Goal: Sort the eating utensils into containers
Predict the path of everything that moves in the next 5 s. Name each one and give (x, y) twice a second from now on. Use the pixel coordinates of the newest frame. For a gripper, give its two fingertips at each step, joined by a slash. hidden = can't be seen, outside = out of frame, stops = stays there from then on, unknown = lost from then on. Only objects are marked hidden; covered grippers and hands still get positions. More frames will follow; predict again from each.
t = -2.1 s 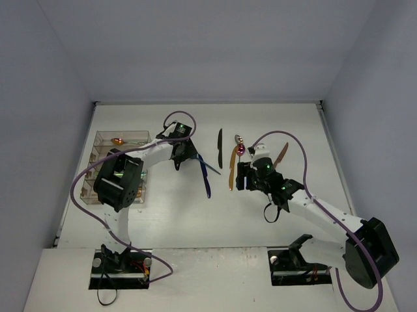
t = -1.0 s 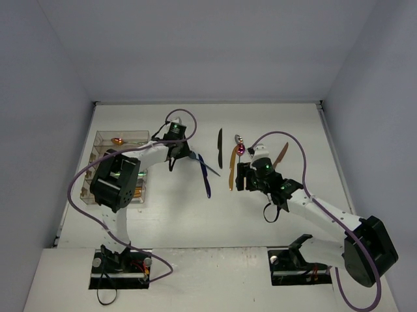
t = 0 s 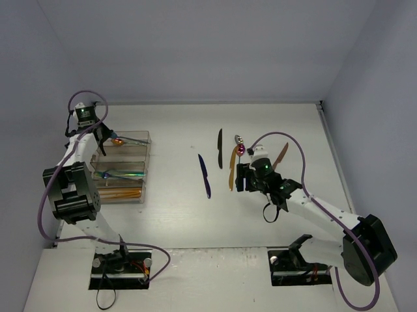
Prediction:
blue spoon: (128, 138) (124, 142) (126, 148) (126, 148) hidden hidden (126, 148) stops
iridescent pink spoon: (239, 164) (239, 164) (239, 164) (239, 164) (239, 164) (241, 163) (235, 163) (220, 167) (217, 167) (208, 163) (157, 144)
robot's left gripper: (108, 136)/(110, 134) (102, 136)/(103, 134) (105, 140)/(110, 135) (131, 129)/(144, 124) (152, 154)/(167, 153) (155, 157)/(170, 156) (176, 150)/(190, 150) (195, 150)/(208, 150) (208, 152)/(210, 152) (196, 148)/(198, 148) (118, 132)/(119, 130)
robot's right gripper: (236, 181)/(252, 178) (236, 182)/(251, 179) (236, 181)/(252, 179) (237, 168)/(248, 168) (236, 163)/(243, 163) (241, 160)/(243, 160) (228, 152)/(229, 152) (214, 164)/(215, 163) (212, 164)/(214, 163) (211, 166)/(221, 160) (227, 164)/(239, 160)

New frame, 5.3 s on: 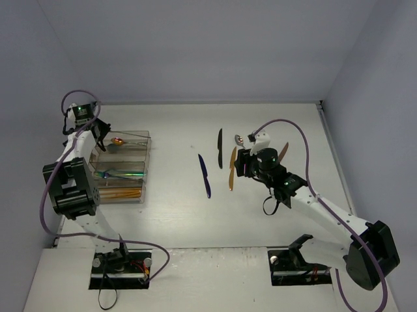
iridescent pink spoon: (127, 133) (123, 133) (121, 141) stops
silver spoon: (246, 149) (246, 149) (246, 149) (246, 149) (246, 149) (245, 149) (242, 150) (225, 151) (208, 170) (205, 170) (201, 168)
robot's left gripper: (108, 131)/(110, 129) (104, 132)/(105, 130) (104, 140)/(107, 136) (100, 142)/(108, 131) (141, 136)/(155, 131) (158, 159)/(175, 160) (157, 160)/(175, 160) (175, 155)/(192, 156) (186, 148)/(202, 149) (190, 151)/(200, 151) (195, 152)/(197, 152)
robot's right gripper: (234, 163)/(247, 160) (235, 164)/(247, 161) (234, 167)/(246, 164) (235, 155)/(248, 153) (240, 147)/(252, 146) (238, 151)/(247, 150) (241, 150)/(242, 150) (229, 149)/(230, 149) (204, 166)/(206, 165) (201, 166)/(203, 165) (201, 167)/(203, 165)

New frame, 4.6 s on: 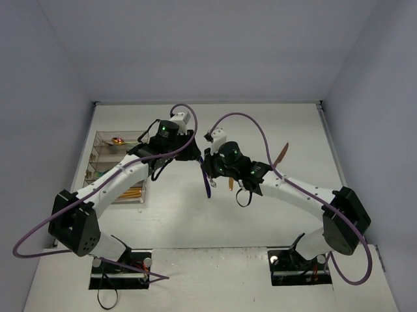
silver spoon: (205, 170) (200, 167) (158, 150) (127, 137) (127, 139) stops
dark blue knife: (205, 175) (205, 175) (205, 175) (205, 175) (205, 175) (205, 175) (205, 175) (205, 175) (202, 174) (198, 172) (195, 170)
robot's left gripper: (193, 152)/(199, 152) (193, 151)/(195, 151) (145, 135)/(147, 134) (107, 133)/(108, 131) (107, 137)/(115, 126) (155, 132)/(170, 126) (188, 174)/(203, 173) (195, 180)/(209, 179) (197, 176)/(202, 176) (194, 169)/(199, 171) (188, 171)/(196, 171)
robot's right gripper: (201, 166)/(203, 165) (199, 167)/(204, 164) (208, 166)/(221, 161) (216, 169)/(229, 164) (219, 170)/(232, 166) (230, 168)/(244, 166) (237, 171)/(252, 170) (240, 171)/(254, 170) stops

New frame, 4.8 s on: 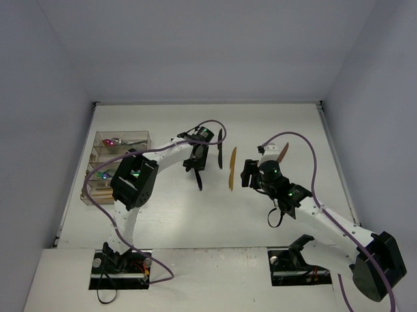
dark blue knife: (196, 169) (192, 172) (196, 170) (197, 169) (196, 169) (196, 169) (195, 168) (168, 161) (138, 155) (117, 155) (121, 155)
robot's left gripper: (191, 168)/(198, 169) (189, 172)/(197, 171) (195, 162)/(202, 164) (192, 163)/(202, 164) (191, 175)/(201, 173) (191, 174)/(200, 172) (193, 171)/(196, 170) (184, 166)/(188, 165) (135, 155)/(137, 153) (113, 155)/(114, 151) (123, 155)/(124, 152)

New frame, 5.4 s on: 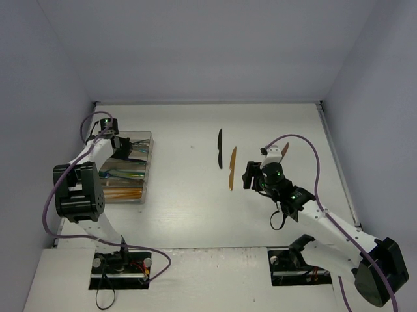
copper knife: (278, 160) (278, 160) (278, 160) (278, 160) (278, 160) (264, 157) (241, 155) (209, 156) (203, 156) (189, 155) (161, 153)
robot's left gripper: (131, 151)/(131, 149) (132, 153)/(136, 143) (155, 146)/(173, 140) (144, 148)/(166, 148) (140, 148)/(163, 148) (143, 149)/(166, 150) (167, 150)/(185, 147) (192, 153)/(206, 150) (201, 150)/(205, 148) (202, 150)/(203, 149) (151, 138)/(152, 137)
robot's right gripper: (243, 176)/(258, 175) (243, 177)/(258, 176) (251, 168)/(266, 171) (270, 157)/(284, 164) (270, 161)/(280, 166) (273, 160)/(275, 162) (237, 153)/(240, 152) (208, 160)/(211, 159) (202, 160)/(205, 158) (199, 161)/(207, 158) (212, 160)/(226, 156)

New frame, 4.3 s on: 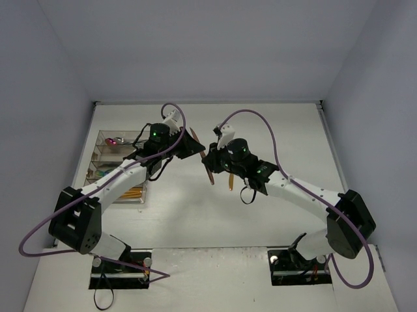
copper knife: (203, 156) (174, 154) (146, 152) (126, 151) (124, 150) (124, 156) (125, 158) (125, 158) hidden hidden hidden
robot's left gripper: (203, 148)/(205, 147) (186, 148)/(187, 147) (121, 139)/(122, 137) (117, 147)/(118, 145) (112, 147)/(113, 145) (115, 152)/(116, 146) (117, 154)/(120, 144) (141, 142)/(161, 137) (135, 154)/(156, 153) (136, 157)/(157, 155) (149, 153)/(169, 152)
robot's right gripper: (202, 161)/(205, 159) (202, 163)/(215, 158) (221, 163)/(235, 159) (226, 164)/(240, 160) (227, 165)/(241, 162) (227, 167)/(241, 163) (236, 165)/(251, 165) (230, 167)/(245, 168) (229, 170)/(239, 170) (230, 169)/(233, 170) (228, 172)/(231, 172)

